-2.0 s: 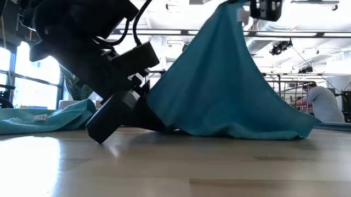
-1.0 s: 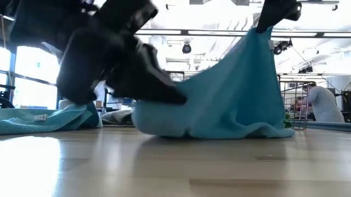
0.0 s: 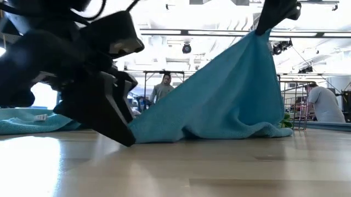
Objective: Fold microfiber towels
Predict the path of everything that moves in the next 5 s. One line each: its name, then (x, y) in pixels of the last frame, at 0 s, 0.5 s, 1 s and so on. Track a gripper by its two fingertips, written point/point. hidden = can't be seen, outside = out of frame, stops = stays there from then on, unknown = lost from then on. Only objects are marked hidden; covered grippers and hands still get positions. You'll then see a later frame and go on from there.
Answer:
teal microfiber towel: (229, 101) (230, 99) (197, 73) (169, 52) (174, 59) (173, 72) (176, 91) (178, 105) (178, 112) (178, 119) (181, 124)
robot's left gripper: (135, 134)/(129, 137) (157, 110)/(157, 110) (141, 17)/(141, 17) outside outside (128, 12)/(128, 12) (109, 15)/(109, 15) (24, 99)/(23, 99) outside (98, 89)/(98, 89) (109, 98)/(109, 98)
robot's right gripper: (257, 36)/(257, 36) (256, 24)/(256, 24) outside outside outside (227, 5)/(227, 5) (255, 14)/(255, 14) outside outside (309, 82)/(309, 82) (282, 95)/(282, 95)

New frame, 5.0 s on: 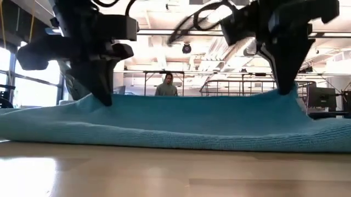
teal microfiber towel: (181, 124) (186, 127) (185, 136) (185, 136) (185, 136) (173, 137) (173, 137) (173, 137) (174, 137) (186, 135) (218, 132)
robot's left gripper: (109, 98)/(109, 98) (119, 103)/(118, 104) (119, 97)/(112, 103) (80, 98)/(68, 101) (71, 122)/(60, 126) (76, 105)/(65, 98) (79, 124)/(67, 124) (73, 136)/(62, 138) (71, 137)/(60, 139) (76, 135)/(66, 138) (88, 118)/(80, 117)
robot's right gripper: (282, 95)/(282, 95) (295, 106)/(294, 106) (306, 104)/(300, 101) (321, 111)/(318, 109) (322, 136)/(332, 143) (316, 137)/(321, 135) (308, 110)/(318, 112) (288, 121)/(303, 122) (284, 136)/(301, 143) (273, 127)/(279, 132) (309, 129)/(310, 129)

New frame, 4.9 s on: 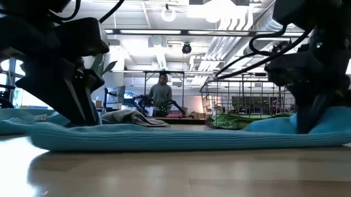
teal microfiber towel: (206, 135) (267, 119) (265, 117) (233, 121) (217, 126) (201, 126) (195, 135) (205, 135) (207, 135) (192, 134) (192, 134)
robot's left gripper: (90, 117)/(80, 116) (93, 115)/(85, 114) (111, 104)/(106, 104) (116, 101)/(110, 102) (119, 102)/(114, 104) (120, 101)/(116, 102) (126, 95)/(122, 96) (160, 57)/(157, 53) (188, 106)/(187, 105) (143, 106)/(139, 106) (148, 94)/(144, 95)
robot's right gripper: (300, 137)/(300, 137) (317, 81)/(317, 81) (258, 99)/(258, 99) (203, 101)/(204, 101) (183, 111)/(183, 111) (164, 88)/(175, 102) (189, 95)/(198, 111) (246, 140)/(248, 139) (238, 134)/(240, 133) stops

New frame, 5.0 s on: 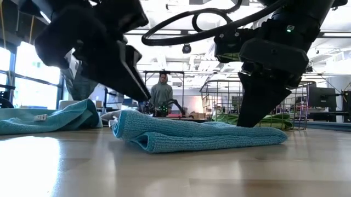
teal microfiber towel: (192, 134) (192, 134) (199, 135) (199, 135) (199, 136) (203, 138) (203, 138) (203, 137) (204, 134) (215, 115) (230, 75)
robot's left gripper: (148, 94)/(144, 95) (122, 120)/(117, 123) (127, 90)/(121, 91) (144, 119)/(140, 122) (148, 130)/(143, 134) (148, 130)/(141, 131) (149, 129)/(142, 130) (154, 124)/(148, 125) (153, 121)/(146, 119) (127, 29)/(114, 16) outside
robot's right gripper: (237, 134)/(239, 132) (238, 134)/(240, 133) (246, 125)/(249, 126) (226, 81)/(221, 85) (204, 103)/(197, 101) (223, 150)/(195, 123) (221, 164)/(196, 133) (191, 157)/(181, 132) (191, 155)/(190, 152) (187, 107)/(187, 107) (203, 43)/(203, 43)

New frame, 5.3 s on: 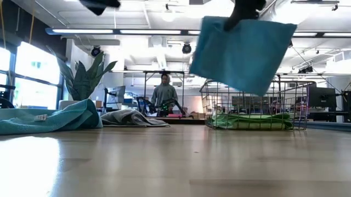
teal microfiber towel: (242, 53) (254, 65) (250, 102) (250, 109) (245, 106) (245, 107) (246, 107) (246, 108) (247, 108) stops
robot's left gripper: outside (134, 18)/(131, 13) (132, 24)/(129, 21) (132, 25)/(129, 21) (132, 25)/(128, 21) (132, 25)/(128, 22) (127, 30)/(123, 27) (125, 32)/(121, 29) (125, 32)/(121, 29) (125, 32)/(121, 29) (122, 38)/(118, 37)
robot's right gripper: (224, 31)/(224, 31) (242, 49)/(242, 49) (241, 92)/(241, 92) (238, 107)/(238, 107) (230, 100)/(230, 100) (231, 77)/(232, 75) (251, 87)/(253, 89) (263, 98)/(264, 100) (269, 105)/(269, 105) (275, 97)/(275, 98) (274, 74)/(276, 76)

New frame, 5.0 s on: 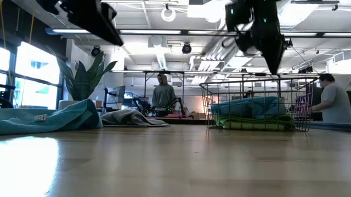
teal microfiber towel: (50, 119) (50, 119) (50, 120) (50, 120) (59, 99) (76, 90) (79, 94) (81, 92) (83, 90) (85, 88) (81, 86)
robot's left gripper: (122, 38)/(118, 37) (62, 88)/(58, 90) (63, 99)/(58, 100) (52, 117)/(48, 118) (76, 54)/(76, 53) (88, 15)/(88, 15) (100, 26)/(100, 26) (106, 21)/(106, 21) (104, 22)/(104, 22) (99, 16)/(99, 16) (82, 27)/(82, 27)
robot's right gripper: (274, 74)/(276, 76) (235, 35)/(234, 40) (236, 28)/(235, 33) (236, 28)/(235, 33) (221, 25)/(219, 28) (148, 33)/(150, 35) (109, 24)/(117, 28) (114, 58)/(123, 60) (142, 89)/(151, 87) (151, 97)/(158, 94) (163, 102)/(163, 101)

